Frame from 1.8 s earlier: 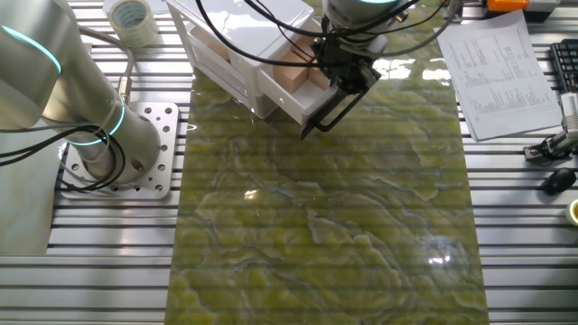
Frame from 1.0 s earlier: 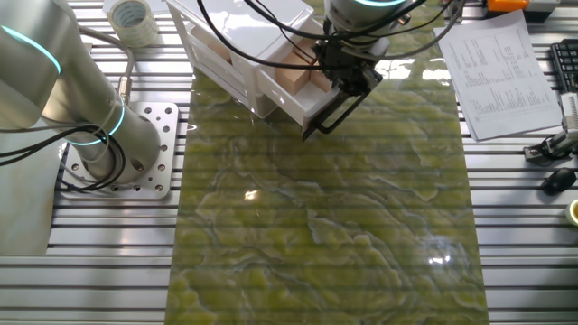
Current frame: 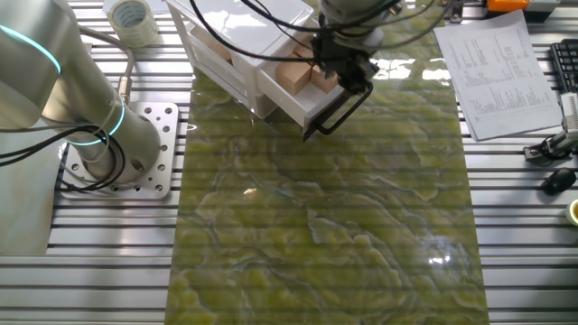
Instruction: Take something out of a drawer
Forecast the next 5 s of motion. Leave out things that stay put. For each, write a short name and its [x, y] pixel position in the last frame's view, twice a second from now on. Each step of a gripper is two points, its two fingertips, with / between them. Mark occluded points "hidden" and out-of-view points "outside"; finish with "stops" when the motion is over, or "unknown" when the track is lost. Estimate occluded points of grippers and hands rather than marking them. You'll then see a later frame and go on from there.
gripper: [329, 76]/[343, 87] [319, 60]/[335, 73] [314, 47]/[332, 59] [315, 47]/[333, 57] [315, 47]/[335, 56] [335, 48]/[347, 53] [323, 50]/[342, 57] [325, 52]/[346, 59] [316, 55]/[346, 64] [315, 56]/[345, 64] [313, 59]/[343, 68]

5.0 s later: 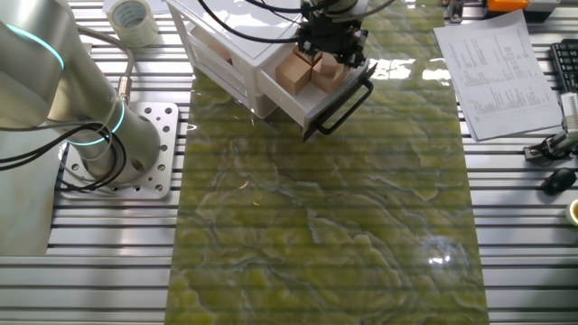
small wooden cube: [331, 64] [328, 65] [328, 65] [333, 61] [340, 65] [339, 63] [335, 54] [332, 50] [329, 46] stops
gripper: [313, 59]/[343, 68] [316, 61]/[339, 68] [322, 61]/[335, 66] [325, 52]/[338, 58] [335, 62]/[348, 69] [334, 60]/[346, 68] [328, 49]/[341, 57] [324, 41]/[336, 50] [326, 39]/[339, 47] stops

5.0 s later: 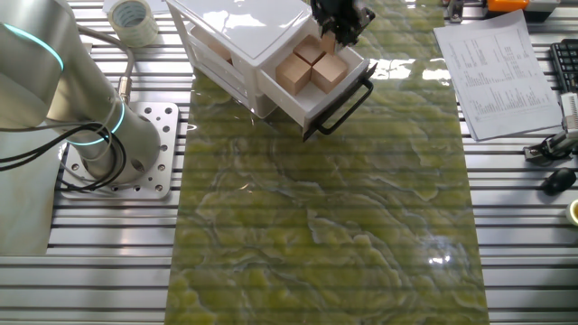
small wooden cube: [329, 42] [336, 51] [345, 46] [349, 45] [353, 40] [363, 30] [365, 59] [361, 111] stops
gripper: [325, 37]/[334, 47] [334, 43]/[342, 54] [344, 36]/[352, 48] [344, 37]/[352, 49] [353, 27]/[360, 39] [365, 17]/[372, 29] [364, 16]/[373, 29] [351, 16]/[368, 41] [335, 24]/[351, 50] [340, 34]/[344, 43] [340, 33]/[347, 45]

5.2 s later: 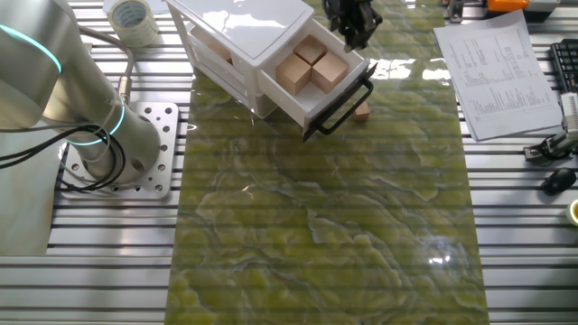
gripper: [335, 31]/[346, 46] [323, 39]/[337, 54] [322, 40]/[336, 55] [309, 48]/[323, 63] [314, 50]/[333, 69] [314, 51]/[336, 71] [320, 59]/[342, 77] stops

